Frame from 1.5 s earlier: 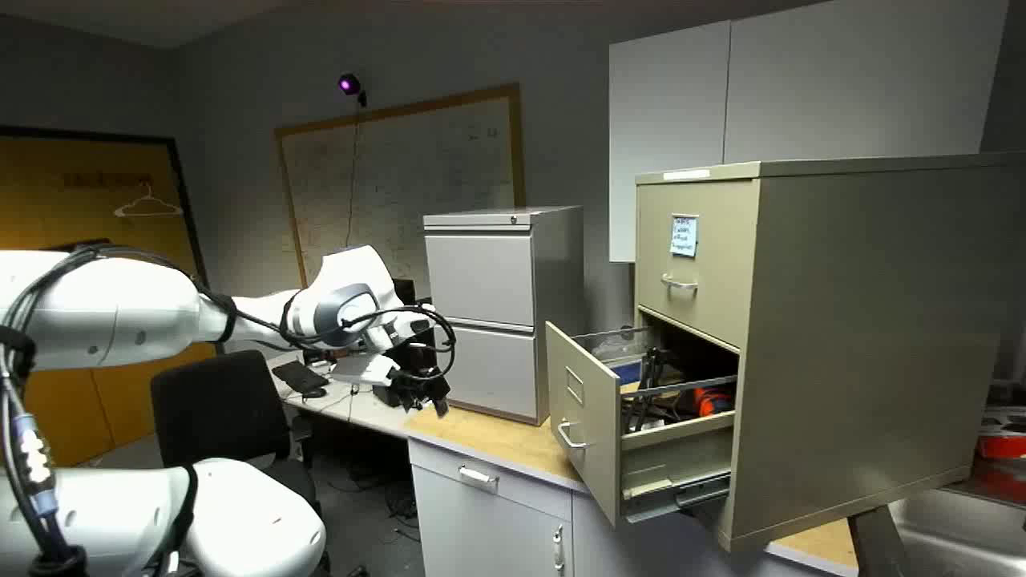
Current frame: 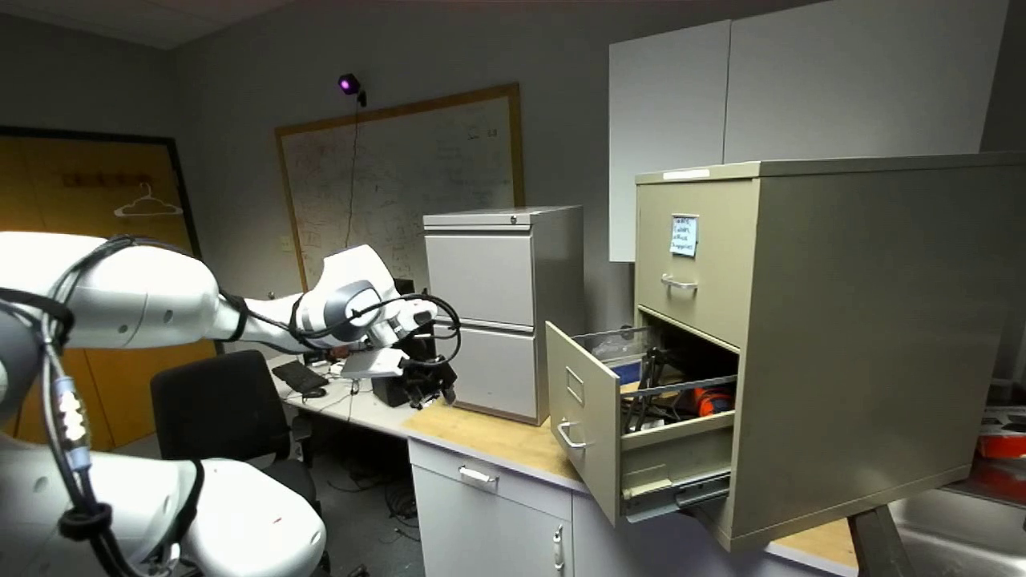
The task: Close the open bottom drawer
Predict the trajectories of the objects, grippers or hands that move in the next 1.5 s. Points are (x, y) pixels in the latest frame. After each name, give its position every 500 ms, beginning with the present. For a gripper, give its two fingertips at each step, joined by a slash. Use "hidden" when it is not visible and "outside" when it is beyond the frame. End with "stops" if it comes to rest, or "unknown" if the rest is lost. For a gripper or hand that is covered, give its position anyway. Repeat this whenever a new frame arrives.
gripper: (452, 400)/(421, 400) (464, 394)/(451, 402) (499, 380)/(499, 380) (548, 358)/(548, 358)

